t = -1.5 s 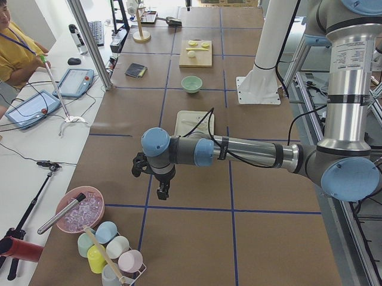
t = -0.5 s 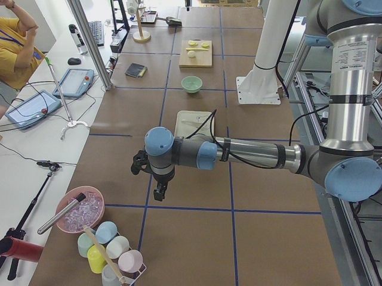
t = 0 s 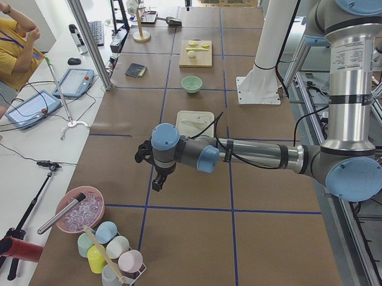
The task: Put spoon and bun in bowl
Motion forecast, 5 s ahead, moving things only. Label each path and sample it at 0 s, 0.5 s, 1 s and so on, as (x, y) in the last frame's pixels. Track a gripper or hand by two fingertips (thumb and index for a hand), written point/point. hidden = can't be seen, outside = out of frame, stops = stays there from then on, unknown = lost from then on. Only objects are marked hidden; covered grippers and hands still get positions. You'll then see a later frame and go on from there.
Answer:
white spoon: (195, 123) (195, 123) (195, 123) (195, 123) (195, 121) (194, 117) (194, 112) (192, 92) (191, 85) stops
hand (person's left) on the right: (1, 9)/(0, 5) (1, 14)/(0, 10) (1, 19)/(0, 15) outside outside outside (1, 24)/(0, 20) (1, 26)/(0, 23) outside outside outside
hand (person's right) on the left: (33, 31)/(38, 28) (35, 32)/(39, 29) (37, 32)/(41, 29) (35, 34)/(38, 31) (32, 35)/(34, 31) (32, 34)/(34, 31) (32, 34)/(34, 30) (34, 37)/(36, 33) stops
robot's left gripper: (162, 179)/(173, 162) (169, 142)/(178, 128) (177, 129)/(185, 116) (186, 126)/(192, 115) (187, 127)/(193, 118) (190, 125)/(192, 122) (189, 113)/(190, 111) (187, 90)/(187, 88) (191, 85)/(190, 83) (189, 84)/(188, 82) (187, 85)/(185, 80)
robot's right gripper: (189, 12)/(188, 8) (189, 12)/(188, 8) (189, 12)/(187, 8) (189, 14)/(187, 10) (190, 15)/(187, 11) (189, 16)/(187, 12) (189, 15)/(186, 11) (188, 15)/(187, 11) (188, 16)/(187, 12) (188, 17)/(187, 13) (189, 24)/(187, 20)

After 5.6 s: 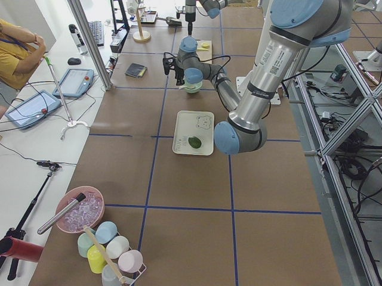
robot's left gripper: (178, 86)/(177, 80) (177, 89)/(177, 83) (177, 89)/(177, 82) (177, 89)/(177, 82) (172, 91)/(172, 84) (163, 106)/(165, 98) (160, 112)/(162, 104) (160, 114)/(163, 105) (160, 140)/(169, 127) (157, 177)/(169, 161) (161, 192)/(171, 173)
robot's right gripper: (191, 42)/(191, 37) (194, 54)/(195, 49) (193, 58)/(194, 52) (192, 58)/(192, 54) (186, 60)/(187, 57) (191, 74)/(193, 72) (192, 80)/(195, 78) (189, 79)/(193, 75) (185, 60)/(189, 56) (183, 34)/(185, 30) (188, 14)/(188, 10)

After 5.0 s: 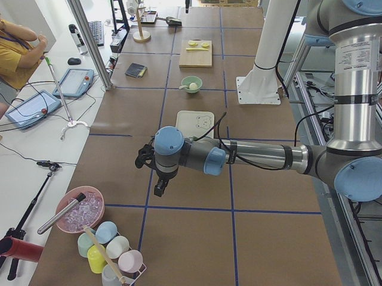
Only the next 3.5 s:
robot's left gripper: (161, 192)/(171, 173) (165, 195)/(173, 175) (169, 191)/(175, 171) (175, 196)/(182, 175) (179, 198)/(186, 178) (172, 194)/(180, 175) (174, 200)/(182, 180) (176, 201)/(182, 180)
robot's right gripper: (188, 14)/(188, 10) (194, 8)/(193, 4) stops

